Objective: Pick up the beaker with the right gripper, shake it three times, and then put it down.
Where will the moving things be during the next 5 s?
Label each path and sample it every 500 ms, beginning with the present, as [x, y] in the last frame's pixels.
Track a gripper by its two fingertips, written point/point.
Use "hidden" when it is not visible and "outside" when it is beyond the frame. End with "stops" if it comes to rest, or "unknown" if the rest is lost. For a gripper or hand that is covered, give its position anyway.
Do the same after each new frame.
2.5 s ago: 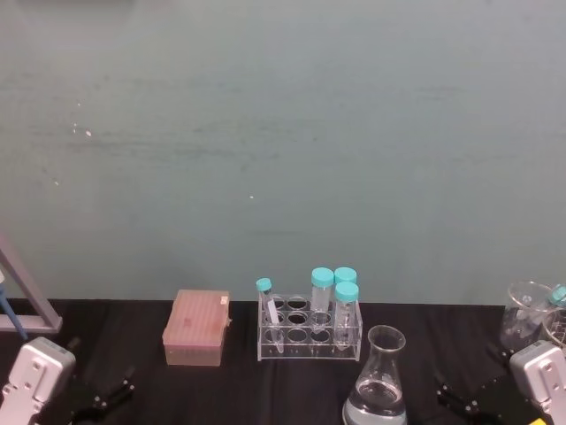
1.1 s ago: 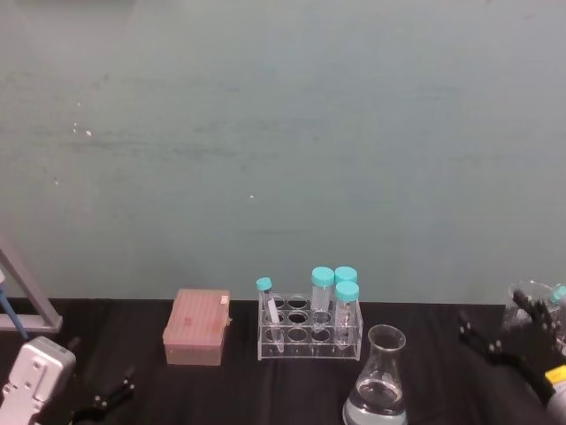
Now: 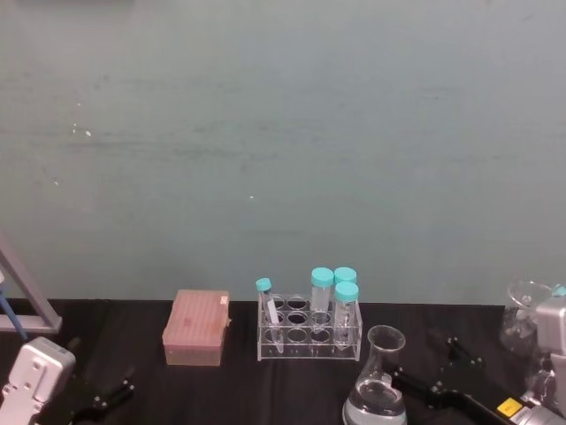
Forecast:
glass conical flask with liquid: [378, 386] [378, 386] [378, 386] [378, 386] [378, 386] [378, 386] [381, 382] [385, 377] [385, 370] [384, 363] [416, 348]
robot's right gripper: [386, 363]/[427, 339] [378, 372]/[419, 348] [359, 365]/[400, 341] [358, 354]/[400, 332] [353, 358]/[395, 335] [355, 357]/[396, 335] [363, 352]/[386, 339] [368, 350]/[386, 339] [379, 301]/[398, 291] [385, 312]/[400, 314] [414, 309]/[423, 321]

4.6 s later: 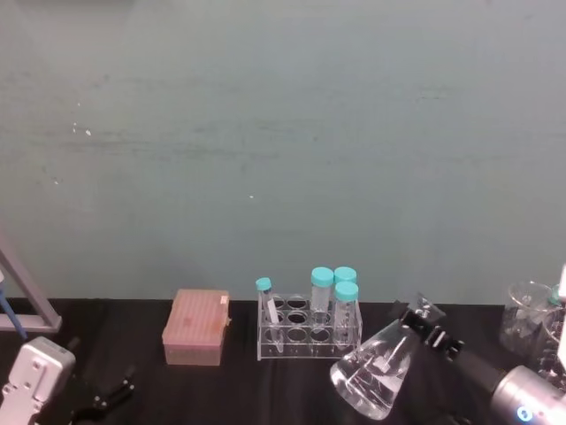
glass conical flask with liquid: [384, 362] [424, 344] [464, 327] [464, 334] [437, 358] [420, 369] [416, 371] [417, 371] [405, 370] [395, 366] [425, 352]
robot's right gripper: [394, 310]/[407, 316] [414, 311]/[424, 322] [434, 310]/[454, 292] [439, 307]/[455, 285] [419, 322]/[439, 308] [403, 334]/[423, 323] [401, 337]/[421, 326] [402, 336]/[421, 325] [402, 335]/[422, 324] [402, 314]/[412, 321] [403, 314]/[412, 323]

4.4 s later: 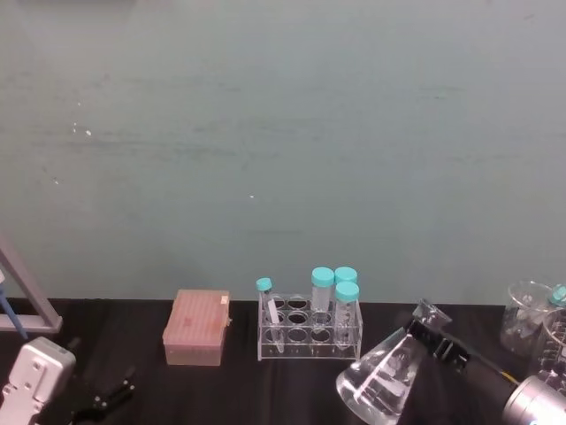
glass conical flask with liquid: [389, 369] [419, 355] [449, 341] [474, 326] [452, 339] [424, 359] [414, 366] [397, 373] [391, 373] [397, 369] [438, 351]
robot's right gripper: [399, 318]/[413, 321] [404, 312]/[411, 323] [416, 326]/[435, 312] [437, 318]/[454, 297] [425, 317]/[444, 299] [404, 323]/[423, 314] [397, 332]/[416, 322] [395, 334]/[413, 325] [389, 312]/[398, 320] [389, 316]/[398, 324] [413, 326]/[431, 305]

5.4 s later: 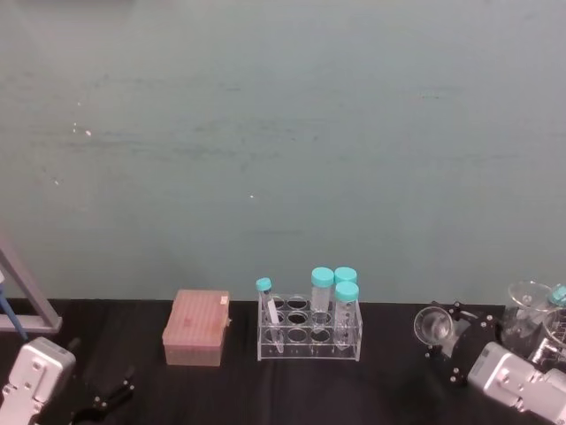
glass conical flask with liquid: [462, 337] [428, 362] [421, 366] [416, 369] [416, 369] [416, 369] [416, 369] [414, 367] [396, 363] [387, 367] [384, 374]
robot's right gripper: [422, 332]/[436, 308] [407, 331]/[424, 314] [399, 334]/[417, 321] [399, 334]/[417, 320] [399, 334]/[417, 320] [399, 334]/[417, 320] [399, 334]/[417, 320] [401, 329]/[418, 317] [382, 321]/[399, 309] [373, 329]/[390, 317] [372, 347]/[389, 334]

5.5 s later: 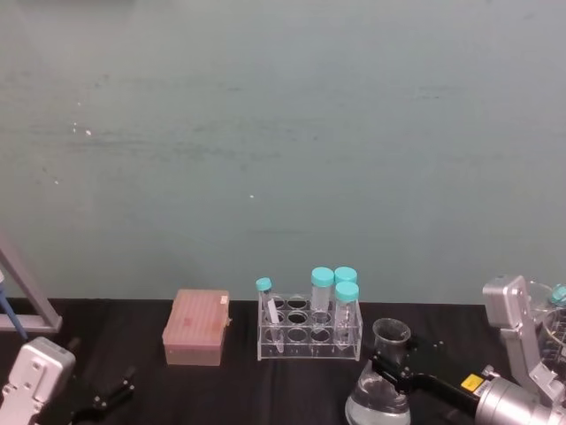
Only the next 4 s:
robot's right gripper: [367, 348]/[383, 336] [362, 351]/[378, 338] [361, 352]/[377, 340] [361, 353]/[377, 341] [354, 358]/[384, 335] [359, 357]/[395, 329] [411, 288]/[450, 267] [475, 321]/[524, 307] [473, 327]/[522, 314]

